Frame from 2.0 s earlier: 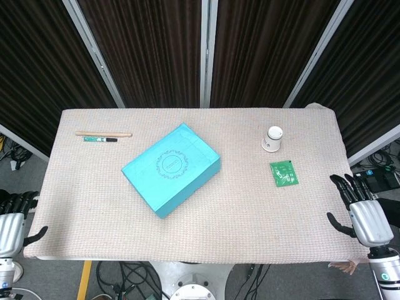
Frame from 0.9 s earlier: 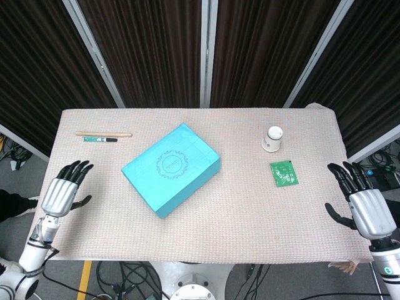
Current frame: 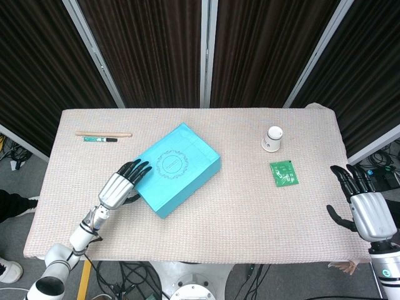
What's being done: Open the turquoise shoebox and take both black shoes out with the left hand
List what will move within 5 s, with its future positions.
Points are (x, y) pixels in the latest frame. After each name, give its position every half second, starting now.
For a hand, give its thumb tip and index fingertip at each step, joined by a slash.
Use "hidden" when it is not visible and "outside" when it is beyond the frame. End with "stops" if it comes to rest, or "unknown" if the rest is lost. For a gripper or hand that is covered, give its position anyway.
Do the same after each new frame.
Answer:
turquoise shoebox: (171, 170) (173, 169) (173, 166) (172, 166) (170, 165) (162, 152) (157, 143) (159, 152) stops
left robot hand: (140, 195)/(151, 167) (143, 195)/(154, 167) (141, 190)/(148, 170) (136, 187)/(139, 168) (127, 186)/(129, 164) (121, 170)/(114, 156) (104, 150)/(102, 143) (88, 147)/(80, 133) (118, 163)/(119, 135) (149, 188)/(162, 157) (152, 184)/(168, 156)
right robot hand: (327, 206)/(331, 167) (327, 206)/(331, 167) (326, 207)/(330, 168) (326, 207)/(328, 168) (325, 209)/(327, 170) (329, 211)/(331, 172) (334, 212)/(339, 173) (334, 209)/(339, 170) (333, 206)/(337, 167) (333, 205)/(336, 165) (336, 206)/(339, 166)

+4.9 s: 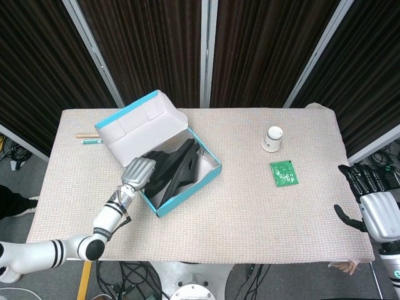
black slipper: (167, 168) (167, 168) (167, 168) (168, 170) (169, 167) (164, 160) (156, 137) (190, 183) (198, 207) (191, 212) (193, 216)
left robot hand: (152, 184)/(169, 156) (152, 184)/(167, 156) (152, 184)/(168, 157) (153, 184)/(169, 159) (150, 178)/(169, 154) (144, 167)/(160, 148) (132, 154)/(140, 127) (164, 193)/(176, 169) (178, 205)/(194, 191) (176, 199)/(181, 161) (175, 182)/(191, 150)

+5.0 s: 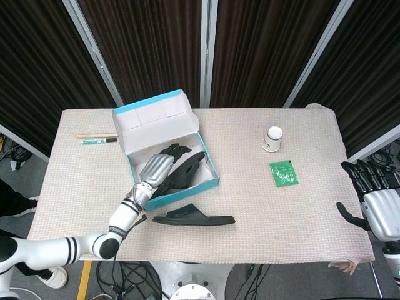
black slipper: (179, 176) (179, 176) (178, 176) (172, 172) (164, 167) (167, 161) (206, 161) (233, 172) (237, 187) (270, 208) (281, 214)
left robot hand: (175, 182)/(191, 150) (184, 178)/(198, 148) (183, 178)/(194, 153) (177, 176)/(187, 155) (169, 169)/(179, 148) (173, 160)/(184, 139) (218, 162)/(231, 142) (248, 175)/(260, 155) (242, 183)/(253, 158) (200, 175)/(205, 133) (94, 157)/(83, 118)
right robot hand: (338, 202)/(341, 163) (341, 203)/(346, 164) (342, 203)/(347, 164) (341, 203)/(346, 163) (339, 203)/(344, 163) (339, 203)/(344, 163) (341, 202)/(346, 162) (344, 201)/(350, 161) (344, 202)/(349, 162) (343, 202)/(347, 163) (336, 201)/(338, 163)

